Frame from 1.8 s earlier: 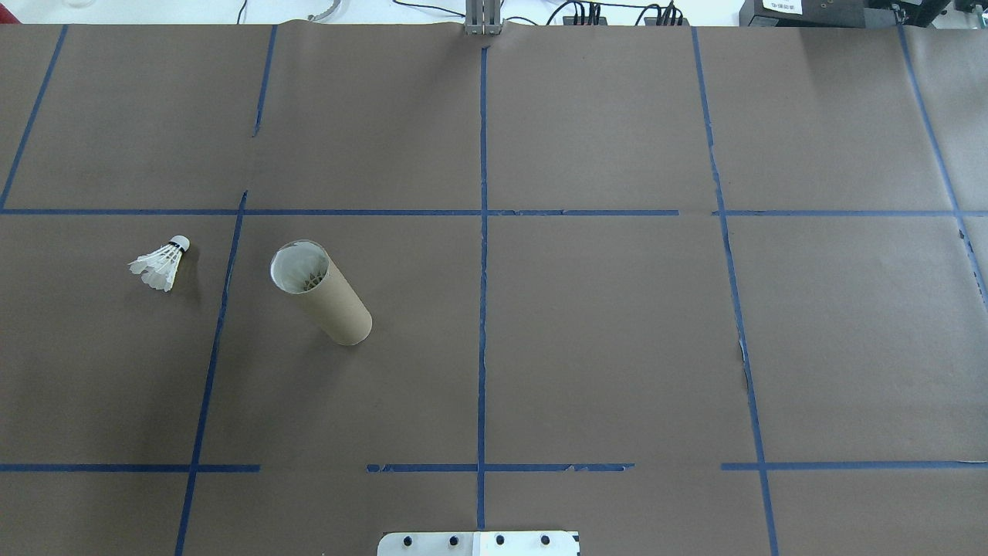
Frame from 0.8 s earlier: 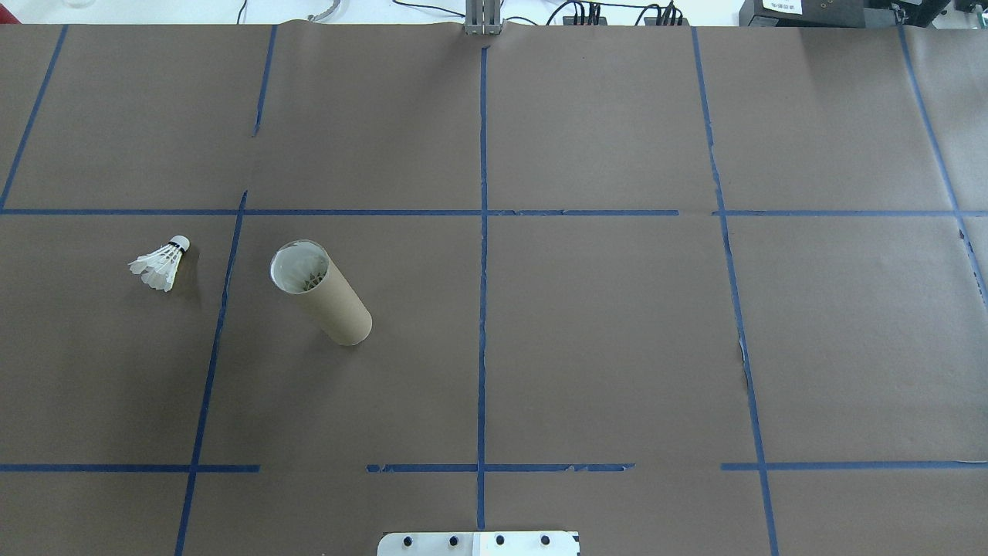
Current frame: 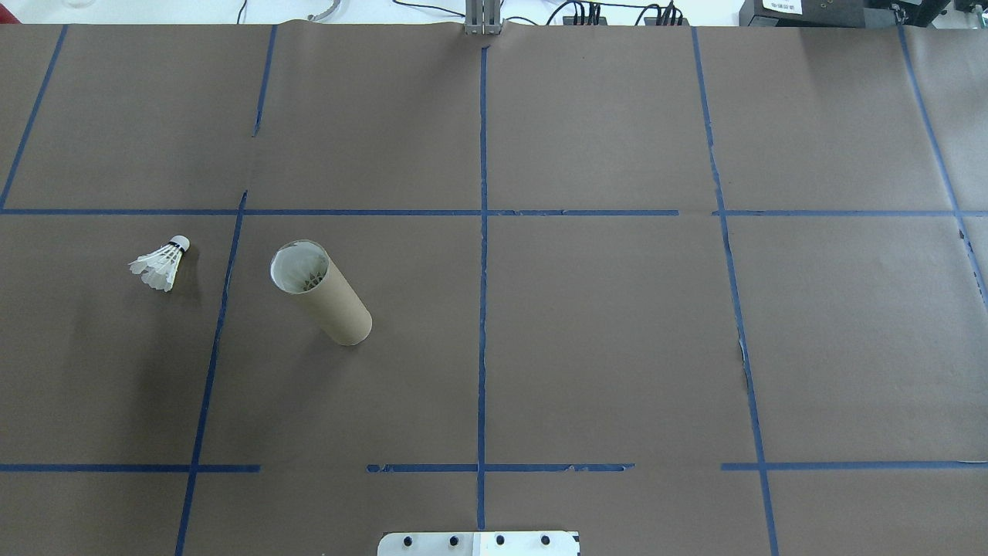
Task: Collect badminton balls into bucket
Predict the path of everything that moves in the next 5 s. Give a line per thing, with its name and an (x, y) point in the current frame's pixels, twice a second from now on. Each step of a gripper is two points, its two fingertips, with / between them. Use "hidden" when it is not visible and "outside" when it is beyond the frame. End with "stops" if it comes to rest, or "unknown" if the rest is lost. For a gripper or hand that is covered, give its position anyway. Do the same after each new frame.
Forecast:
white shuttlecock: (159, 264) (159, 264) (159, 264) (159, 264) (160, 262) (163, 257) (179, 264) (169, 263) (159, 243) (164, 172) (214, 181)
black two-finger gripper: outside (40, 204)/(0, 263) (94, 215)/(69, 273) (148, 225)/(137, 281) (164, 228)/(155, 266) (167, 238)/(156, 251) (183, 247)/(171, 255) (179, 246)/(169, 253) (173, 225)/(164, 229) (186, 155)/(175, 156) (244, 164)/(233, 165)

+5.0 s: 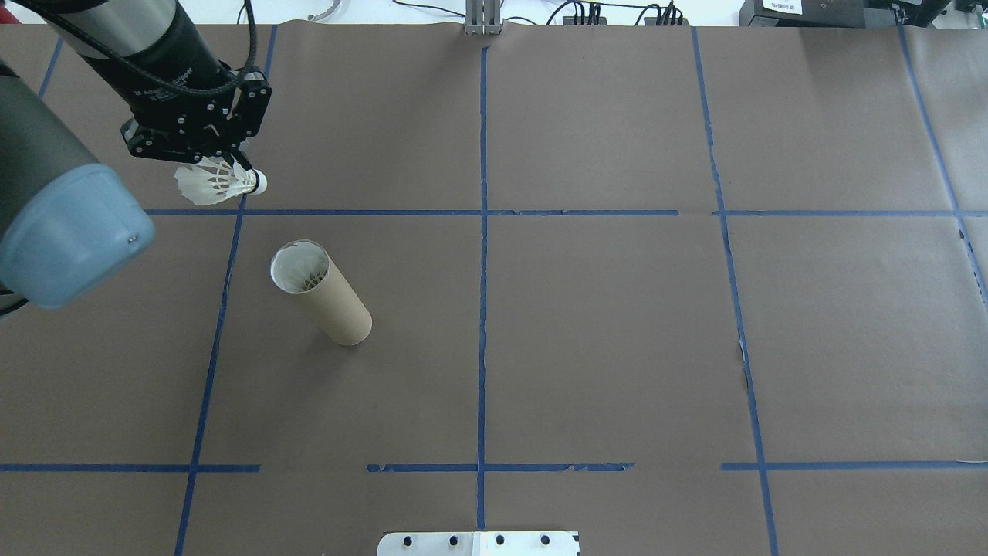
white shuttlecock: (218, 182) (256, 253) (262, 264) (261, 253) (270, 251) (291, 262) stops
black two-finger gripper: (249, 165)/(238, 165) (293, 241)/(280, 241) (296, 254)/(284, 254) (289, 245)/(277, 246) (297, 241)/(280, 244) (327, 228)/(254, 238) (314, 204)/(219, 215) (216, 146)/(123, 146) outside outside outside

